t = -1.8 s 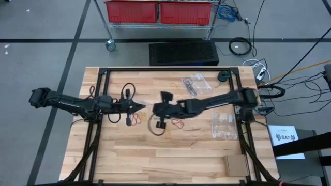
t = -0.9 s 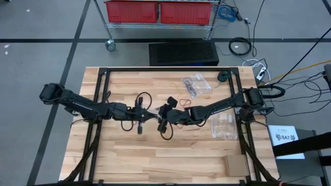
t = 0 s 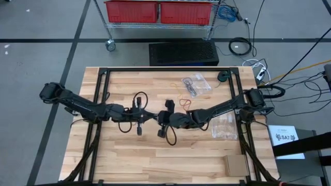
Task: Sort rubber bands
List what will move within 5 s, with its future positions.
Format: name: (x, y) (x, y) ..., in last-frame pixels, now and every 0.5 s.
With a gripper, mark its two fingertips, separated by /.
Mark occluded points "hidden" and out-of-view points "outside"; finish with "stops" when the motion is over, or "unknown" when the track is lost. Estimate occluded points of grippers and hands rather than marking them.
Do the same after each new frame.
clear plastic bag: (162, 117) (160, 117) (159, 117) (160, 117) (160, 115) (160, 113) (157, 111) stops
red rubber band: hidden hidden (178, 122) (178, 122) (178, 122) (178, 122) hidden hidden hidden hidden (164, 115)
robot's left gripper: (157, 116)/(157, 116) (157, 116)/(157, 116) (157, 116)/(157, 116) (157, 116)/(157, 116) (157, 116)/(157, 116) (155, 114)/(155, 114) (147, 109)/(147, 109) stops
robot's right gripper: (151, 116)/(151, 115) (148, 117)/(148, 115) (146, 122)/(148, 114) (151, 126)/(152, 117) (160, 123)/(162, 113) (172, 119)/(173, 110) (175, 124)/(176, 117) (176, 125)/(178, 115) (176, 123)/(177, 120) (176, 124)/(176, 123) (170, 115)/(170, 115)

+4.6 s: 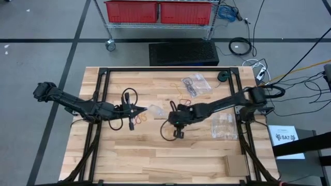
red rubber band: hidden (164, 115) (156, 116) (154, 116) (156, 112) (157, 109) (156, 113) (155, 116) stops
robot's right gripper: (174, 124)/(174, 124) (168, 111)/(168, 111) (156, 110)/(156, 110) (154, 112)/(154, 112) (160, 106)/(160, 106) (160, 104)/(160, 104) (158, 110)/(158, 110) (155, 114)/(155, 114) (152, 112)/(152, 112) (155, 110)/(155, 110) (152, 116)/(153, 112)

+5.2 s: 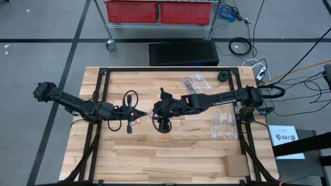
robot's right gripper: (152, 118)/(153, 111) (159, 116)/(160, 110) (186, 116)/(186, 111) (189, 103)/(189, 99) (184, 95)/(184, 95) (184, 99)/(184, 99) (184, 103)/(184, 103) (185, 106)/(185, 106) (187, 108)/(187, 108) (193, 112)/(191, 106) (192, 113)/(189, 107)

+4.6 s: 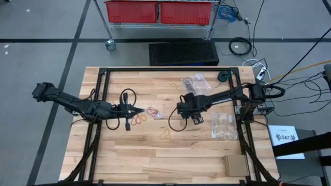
clear plastic bag: (154, 113) (154, 113) (154, 113) (153, 113) (153, 113) (154, 112) (154, 114) (154, 114) (153, 114) (154, 111) (153, 105)
red rubber band: (152, 111) (152, 111) (152, 111) (151, 111) (151, 111) (152, 111) (152, 112) (151, 113) (151, 113) (152, 111) (150, 105)
red rubber band: hidden hidden (185, 110) (184, 110) hidden hidden (161, 114) (152, 115) (150, 114) (152, 112) (152, 106)
robot's right gripper: (193, 113)/(190, 106) (190, 112)/(187, 106) (187, 111)/(186, 104) (186, 112)/(187, 107) (185, 112)/(185, 112) (182, 116)/(182, 116) (165, 112)/(165, 112) (150, 115)/(150, 115) (148, 113)/(148, 111) (154, 114)/(154, 109) (171, 114)/(171, 108)

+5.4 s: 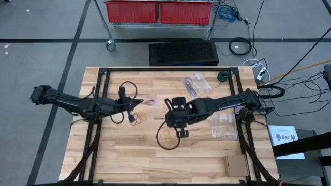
clear plastic bag: (151, 101) (150, 100) (149, 99) (146, 97) (140, 92) (136, 88) stops
red rubber band: (148, 102) (147, 101) (146, 100) (143, 99) (138, 95) (135, 89) stops
red rubber band: (150, 103) (148, 103) (147, 101) (144, 100) (139, 95) (136, 90) stops
robot's left gripper: (143, 100)/(143, 100) (142, 100)/(142, 100) (141, 97)/(141, 97) (137, 95)/(137, 95) (130, 90)/(130, 90) (127, 87)/(127, 87) stops
robot's right gripper: (173, 121)/(173, 117) (164, 128)/(164, 127) (156, 126)/(156, 125) (143, 128)/(143, 124) (139, 127)/(139, 123) (137, 123)/(137, 119) (134, 125)/(134, 121) (137, 119)/(138, 116) (135, 120)/(137, 117) (135, 120)/(136, 118) (136, 121)/(136, 121)

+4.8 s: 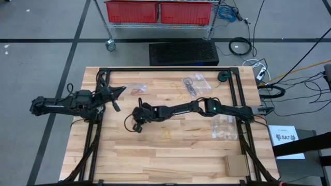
clear plastic bag: (136, 88) (136, 89) (138, 91) (139, 93) (139, 93) (139, 93) (139, 93) (139, 93) (139, 96) (139, 100) (141, 101)
red rubber band: (136, 91) (136, 92) (137, 94) (138, 96) (139, 95) (139, 95) (139, 95) (139, 95) (139, 99) (139, 102) (139, 102)
red rubber band: (137, 92) (137, 92) (138, 95) (139, 96) (140, 96) (140, 96) (140, 96) (140, 96) (140, 99) (140, 102) (140, 102)
red rubber band: (136, 119) hidden hidden (141, 125) (141, 125) hidden hidden hidden hidden (136, 105) (138, 103)
robot's left gripper: (127, 88)/(127, 88) (127, 88)/(127, 88) (129, 90)/(129, 90) (129, 92)/(129, 92) (129, 91)/(129, 91) (129, 92)/(129, 92) (129, 92)/(129, 92) (129, 92)/(129, 92) (130, 94)/(130, 94) (133, 100)/(133, 100) (134, 101)/(134, 101)
robot's right gripper: (135, 120)/(135, 120) (132, 121)/(132, 121) (134, 110)/(134, 110) (148, 118)/(148, 118) (146, 130)/(146, 128) (140, 131)/(138, 125) (142, 128)/(142, 124) (144, 133)/(144, 133) (138, 126)/(138, 126) (137, 102)/(137, 102) (139, 106)/(139, 106)

